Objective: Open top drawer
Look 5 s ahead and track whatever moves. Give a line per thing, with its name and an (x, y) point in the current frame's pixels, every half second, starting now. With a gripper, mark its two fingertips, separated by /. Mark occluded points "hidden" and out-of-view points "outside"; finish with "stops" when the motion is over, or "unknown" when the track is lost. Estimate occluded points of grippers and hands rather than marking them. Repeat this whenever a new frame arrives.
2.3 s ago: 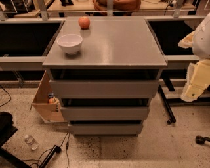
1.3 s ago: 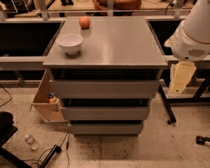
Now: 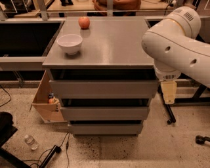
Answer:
gray top drawer: (105, 84) (105, 84) (105, 84) (105, 84) (105, 84) (105, 84) (105, 85) (105, 88) stops
robot gripper with yellow fingers: (169, 103)/(161, 63) (162, 105)/(155, 69) (155, 106)/(150, 72) (151, 107)/(147, 74) (148, 105)/(144, 75) (145, 102)/(143, 81) (145, 98)/(143, 85) (145, 95)/(144, 88) (146, 96)/(145, 90) stops

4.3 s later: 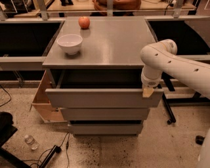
gray top drawer: (105, 89) (105, 89) (105, 89) (105, 89) (105, 90) (105, 92) (105, 95) (104, 100) (104, 102) (104, 105) (104, 107)
robot gripper with yellow fingers: (146, 96)/(145, 90) (146, 96)/(145, 90) (146, 100)/(145, 87) (148, 105)/(145, 81) (148, 109)/(145, 84) (148, 112)/(146, 92) (148, 115)/(146, 100) (150, 118)/(149, 110) (155, 122)/(153, 114) (162, 128)/(161, 120) (176, 137)/(174, 129)

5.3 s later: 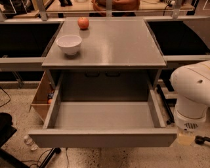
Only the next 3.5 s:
robot gripper with yellow fingers: (184, 144)/(182, 135) (185, 144)/(183, 135) (185, 144)/(183, 135) (182, 150)/(175, 119) (185, 149)/(174, 106) (187, 142)/(175, 97) (190, 129)/(178, 88) (187, 123)/(179, 83)

